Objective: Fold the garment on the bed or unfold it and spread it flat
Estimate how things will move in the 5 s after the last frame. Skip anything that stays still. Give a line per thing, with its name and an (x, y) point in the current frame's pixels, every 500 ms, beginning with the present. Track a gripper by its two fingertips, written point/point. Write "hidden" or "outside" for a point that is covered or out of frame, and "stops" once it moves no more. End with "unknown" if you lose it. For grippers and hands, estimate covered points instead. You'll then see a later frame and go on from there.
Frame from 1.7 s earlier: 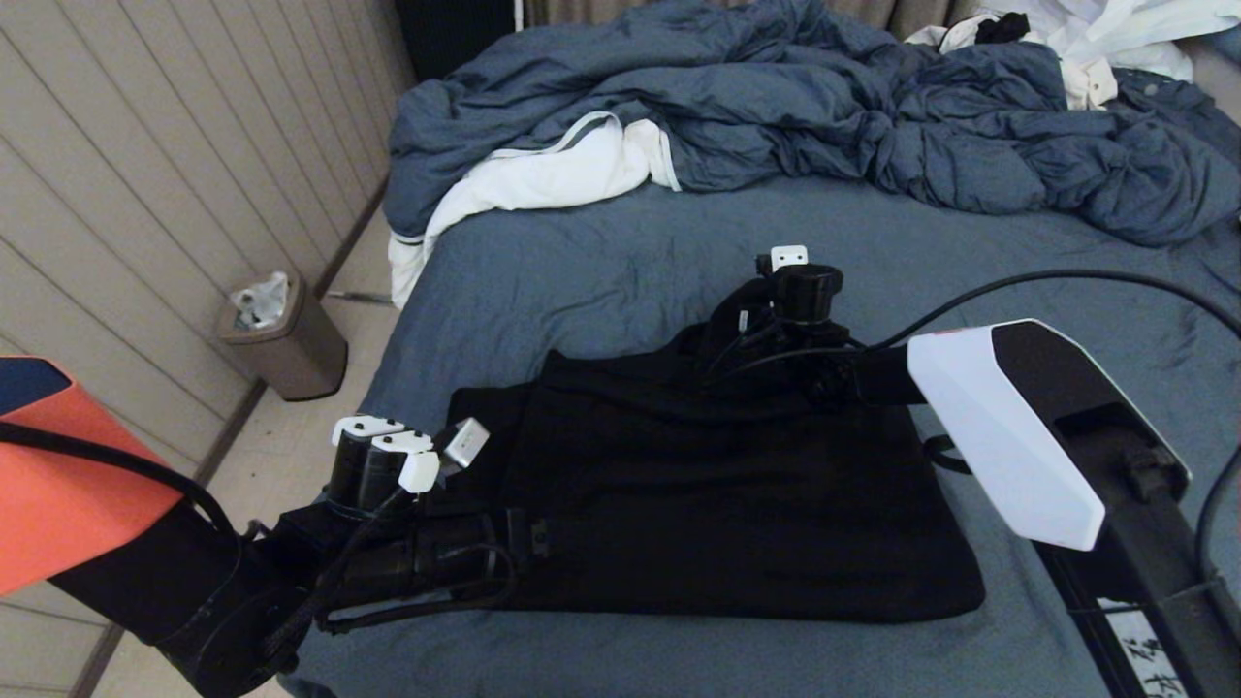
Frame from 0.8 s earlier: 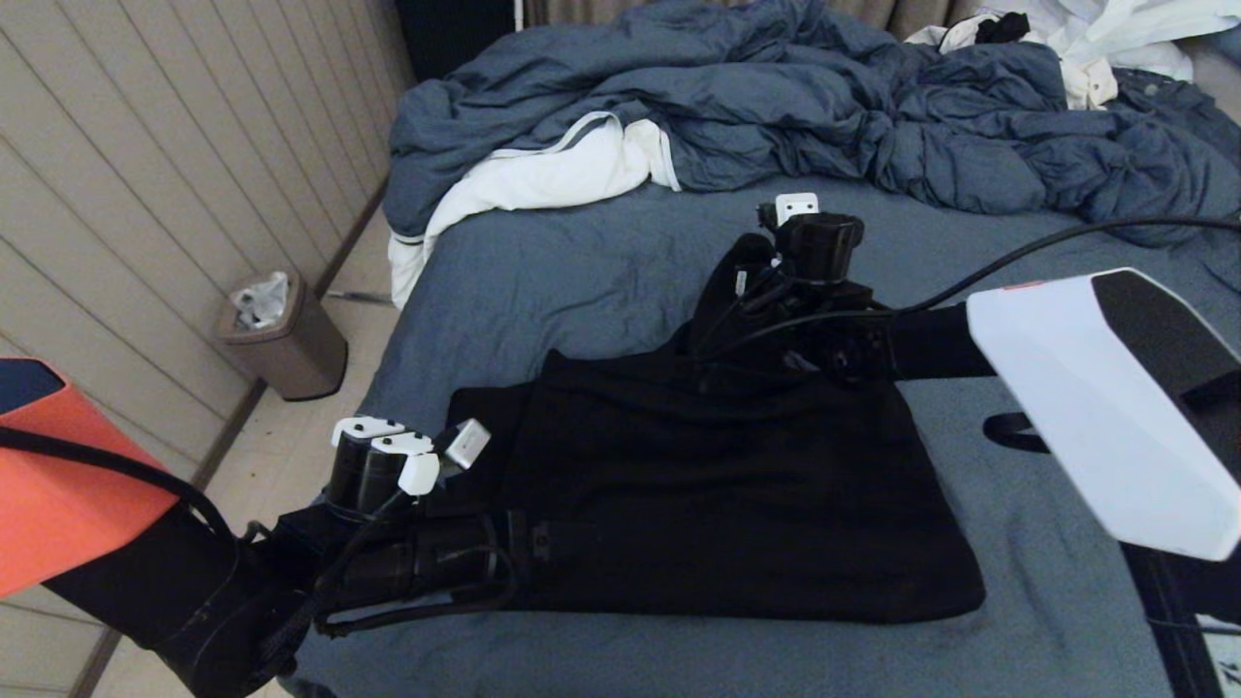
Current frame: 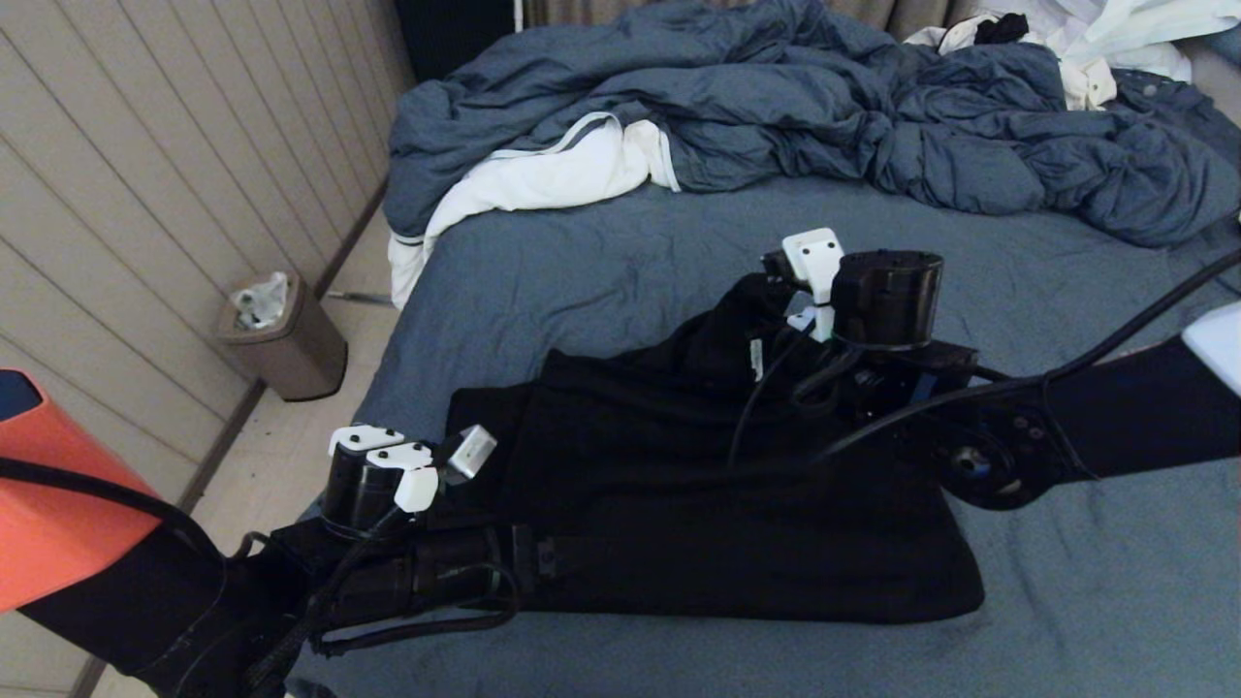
robot's right gripper: (768, 324)/(772, 323) (720, 412)/(723, 410) (733, 488)/(736, 486) (717, 515)/(752, 493) (712, 503)/(774, 464) (722, 450)/(804, 406) (730, 348)/(811, 320) (728, 312)/(818, 290) (721, 312)/(813, 301) (742, 300)/(792, 294) (778, 284)/(781, 284)

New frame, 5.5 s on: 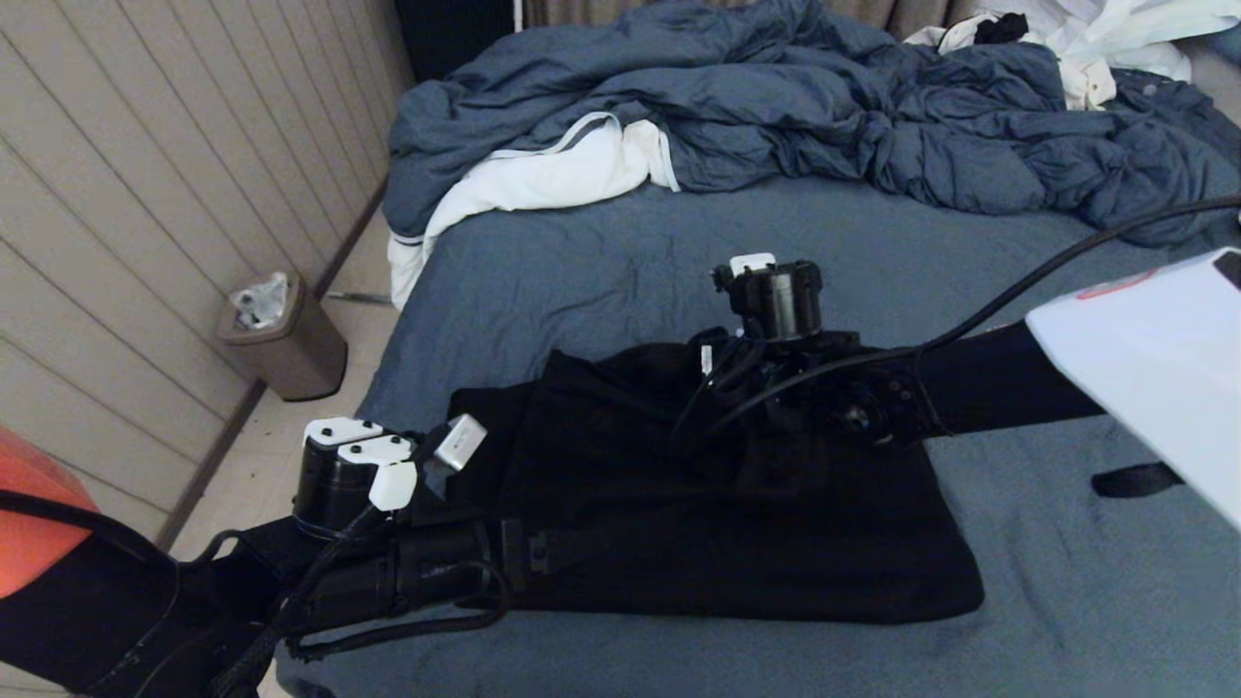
robot's right gripper: (732, 347)/(735, 347) (704, 409)/(706, 408) (698, 450)/(700, 450) (697, 451)/(700, 451) (722, 371)/(725, 370) (808, 318)/(811, 318) (766, 299)/(768, 300) (693, 342)/(696, 342) (664, 428)/(667, 428) (662, 464)/(664, 464) (669, 423)/(672, 423)

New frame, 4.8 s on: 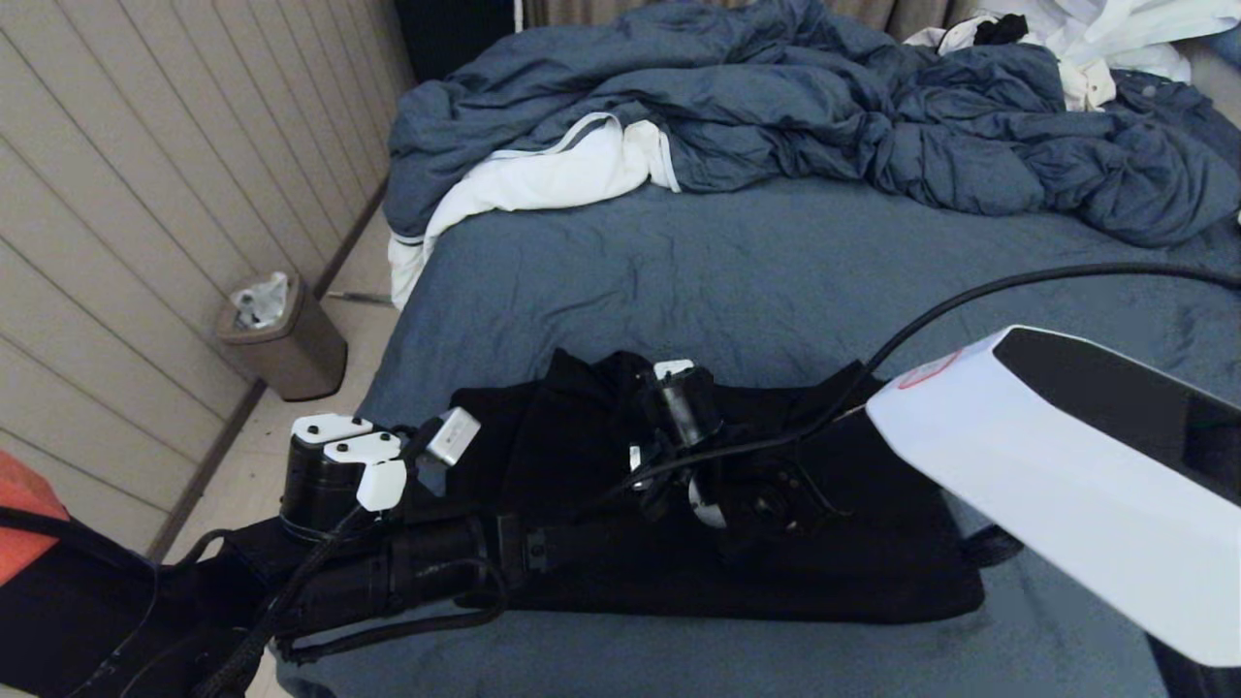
black hooded garment: (714, 493) (714, 493) (714, 493) (714, 493) (714, 493) (714, 493) (714, 493) (714, 493) (714, 493) (714, 491) (787, 484)
robot's right gripper: (665, 451)/(667, 450) (683, 370)/(686, 369) (816, 308)/(819, 308) (961, 422)/(964, 423) (975, 479)/(1007, 486) (938, 519)/(993, 530) (906, 513)/(967, 521) (860, 517)/(922, 523) (867, 516)/(900, 520) (887, 511)/(893, 512) (971, 478)/(978, 479)

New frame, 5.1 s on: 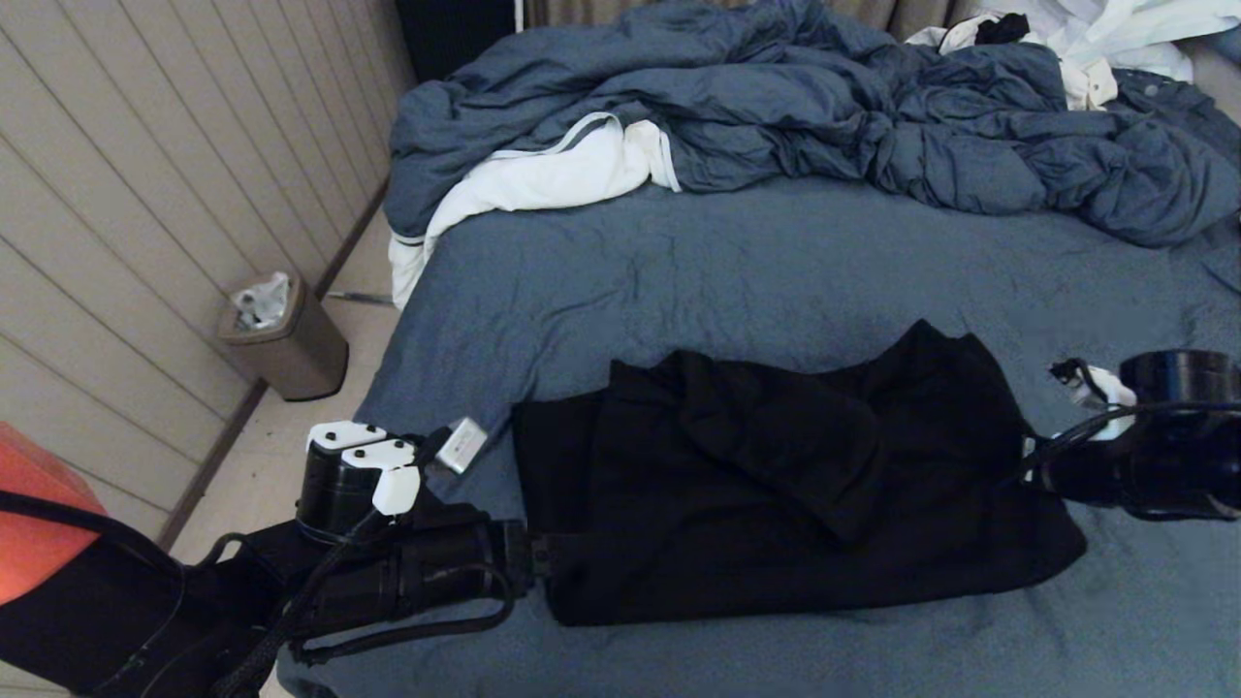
black hooded garment: (799, 483) (899, 472) (853, 467) (790, 464) (737, 477) (728, 484) stops
robot's right gripper: (988, 473)/(995, 475) (1096, 443)/(1104, 445) (987, 395)/(994, 397) (820, 373)/(827, 373) (675, 443)/(681, 440) (637, 505)/(643, 500) (646, 510)/(652, 505) (645, 501)/(652, 497) (633, 517)/(670, 487) (618, 490)/(680, 445) (642, 428)/(695, 398)

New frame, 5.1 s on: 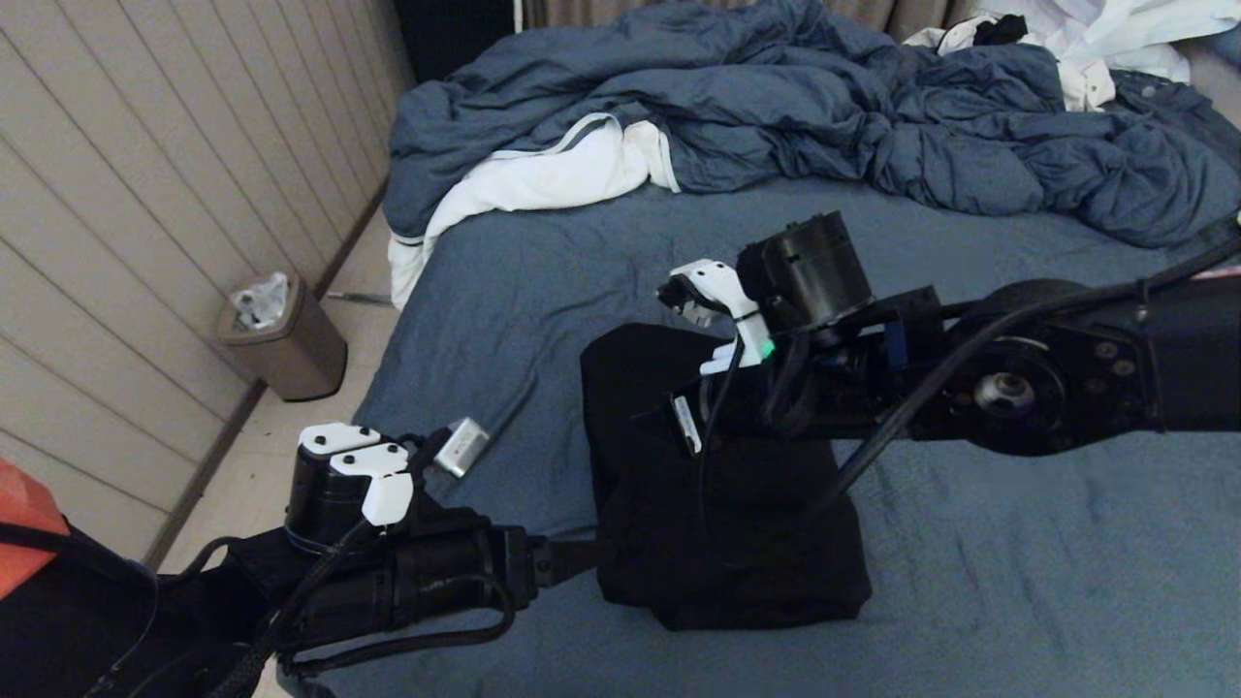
robot's left gripper: (545, 542)/(619, 546) (545, 542)/(619, 546) (545, 543)/(620, 546) (544, 534)/(618, 536) (537, 519)/(611, 517) (554, 521)/(585, 520) (570, 523)/(571, 523) (567, 518)/(569, 518) (549, 495)/(551, 495) (355, 421)/(356, 420) (123, 583)/(125, 583)
robot's right gripper: (640, 427)/(698, 396) (668, 414)/(742, 387) (687, 438)/(767, 409) (709, 435)/(793, 407) (743, 412)/(816, 395) (765, 405)/(768, 405) (755, 426)/(757, 425) (737, 469)/(740, 468) (750, 440)/(752, 440) (918, 360)/(921, 359) (1232, 558)/(1236, 558)

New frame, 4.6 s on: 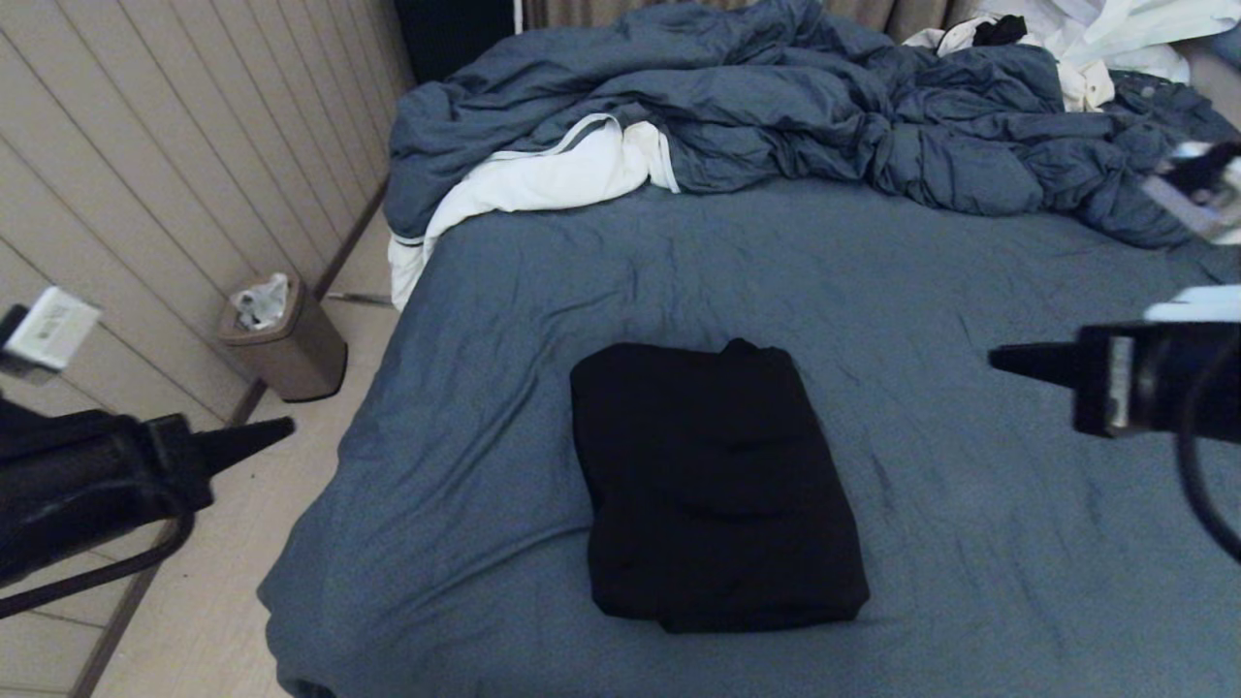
robot's left gripper: (290, 428)/(291, 427) (123, 620)/(125, 620) (163, 689)/(165, 690) outside outside outside outside outside stops
robot's right gripper: (992, 367)/(996, 367) outside outside outside outside outside outside outside outside outside outside

